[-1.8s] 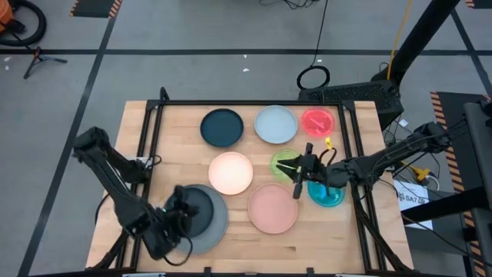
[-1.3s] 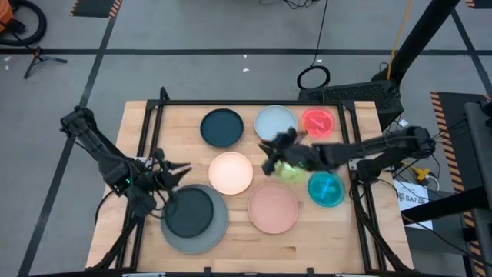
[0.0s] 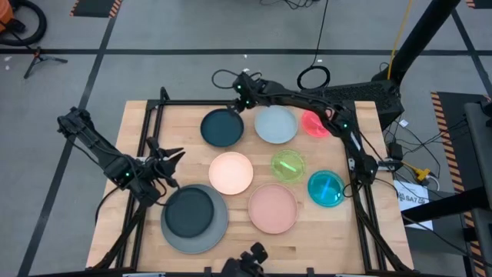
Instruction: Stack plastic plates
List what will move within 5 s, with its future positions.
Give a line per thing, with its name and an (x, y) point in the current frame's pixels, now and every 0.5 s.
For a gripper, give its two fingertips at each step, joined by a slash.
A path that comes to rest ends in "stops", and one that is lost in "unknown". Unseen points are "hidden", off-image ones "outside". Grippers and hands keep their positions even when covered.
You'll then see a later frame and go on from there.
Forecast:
dark teal plate: (221, 128) (221, 128) (221, 128) (219, 127) (216, 126) (214, 125) (210, 146) (212, 194) (211, 205) (200, 206) (189, 210)
robot's left gripper: (184, 148)/(185, 152) (183, 144)/(185, 147) (183, 143)/(185, 146) (183, 143)/(185, 146) (183, 143)/(185, 146) (183, 143)/(185, 146) (183, 143)/(185, 146) (183, 143)/(185, 146) (181, 136)/(183, 140) stops
robot's right gripper: (235, 106)/(241, 103) (236, 114)/(242, 111) (238, 122)/(244, 119) (240, 126)/(245, 123) (239, 123)/(240, 123) (231, 114)/(232, 114) (226, 130)/(226, 130) (227, 173)/(227, 173) (222, 183)/(222, 183) (214, 185)/(215, 184) (216, 184)/(218, 181)

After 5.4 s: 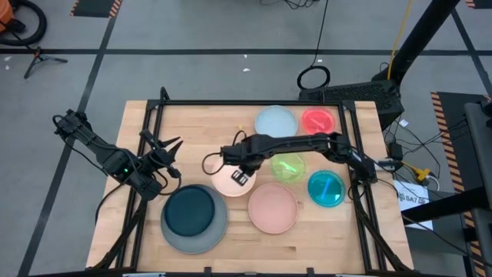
light blue plate: (276, 125) (276, 125) (276, 125) (276, 125) (276, 125) (276, 125) (276, 125) (276, 123) (256, 142) (237, 162) (219, 179)
robot's right gripper: (250, 169)/(252, 165) (254, 160)/(257, 157) (261, 162)/(263, 158) (262, 146)/(264, 142) (270, 144)/(271, 140) (268, 144)/(271, 137) (267, 145)/(269, 139) (269, 141)/(269, 140) (258, 140)/(258, 140) (240, 177)/(240, 177) (231, 200)/(231, 200)

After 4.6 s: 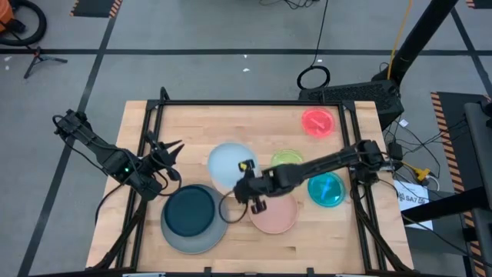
light blue plate: (233, 165) (215, 183) (201, 199) (202, 206) (199, 210) (188, 211) stops
robot's right gripper: (239, 185)/(239, 185) (227, 204)/(227, 204) (217, 217)/(217, 217) (218, 223)/(218, 223) (217, 226)/(214, 222) (219, 211)/(216, 206) (239, 185)/(238, 181) (237, 168)/(237, 166) (245, 145)/(246, 143) (244, 154)/(248, 150) (236, 157)/(241, 154)

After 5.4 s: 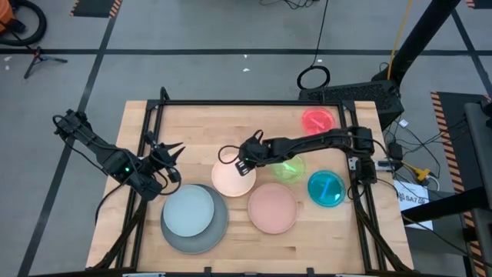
dusty pink plate: (273, 209) (273, 209) (273, 209) (273, 209) (273, 209) (273, 209) (273, 209) (270, 210) (263, 212) (243, 211) (220, 200)
robot's right gripper: (245, 161)/(250, 158) (246, 165)/(250, 162) (245, 164)/(248, 162) (245, 164)/(249, 162) (256, 163)/(262, 158) (272, 186)/(273, 178) (265, 189)/(265, 182) (264, 189)/(265, 183) (266, 186)/(266, 185) (248, 183)/(248, 183) (228, 177)/(228, 177)

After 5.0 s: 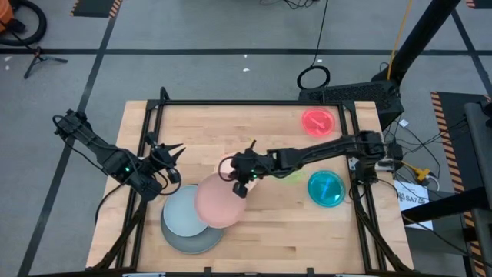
dusty pink plate: (220, 200) (200, 199) (188, 207) stops
robot's left gripper: (184, 144)/(186, 147) (184, 144)/(186, 147) (184, 144)/(186, 147) (184, 144)/(186, 148) (184, 146)/(187, 150) (197, 160)/(199, 163) (216, 165)/(217, 169) (226, 159)/(227, 162) (225, 151)/(228, 159) (225, 153)/(227, 162) (226, 152)/(227, 153)
robot's right gripper: (228, 177)/(228, 177) (211, 178)/(211, 177) (204, 179)/(207, 175) (229, 169)/(232, 164) (255, 157)/(257, 152) (253, 156)/(254, 150) (264, 149)/(266, 143) (263, 154)/(264, 148) stops

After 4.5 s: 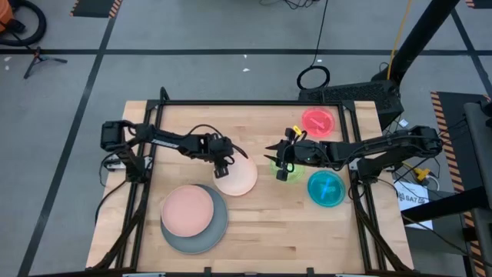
pale peach plate: (235, 174) (236, 169) (236, 165) (216, 184) (195, 204) (187, 211) stops
translucent green plate: (288, 165) (288, 165) (288, 165) (288, 165) (288, 165) (288, 165) (288, 165) (288, 165) (288, 165) (277, 166) (265, 167)
robot's left gripper: (225, 153)/(227, 162) (226, 152)/(227, 153) (226, 144)/(226, 145) (182, 167)/(182, 167) (178, 178)/(179, 180) (186, 178)/(186, 180) (205, 186)/(205, 189) stops
robot's right gripper: (263, 154)/(265, 148) (263, 154)/(265, 148) (264, 155)/(265, 149) (264, 154)/(265, 148) (263, 154)/(265, 148) (263, 153)/(265, 148) (274, 167)/(277, 163) (282, 177)/(285, 172) (282, 181)/(285, 176) (282, 178)/(284, 174) (282, 176)/(283, 175)

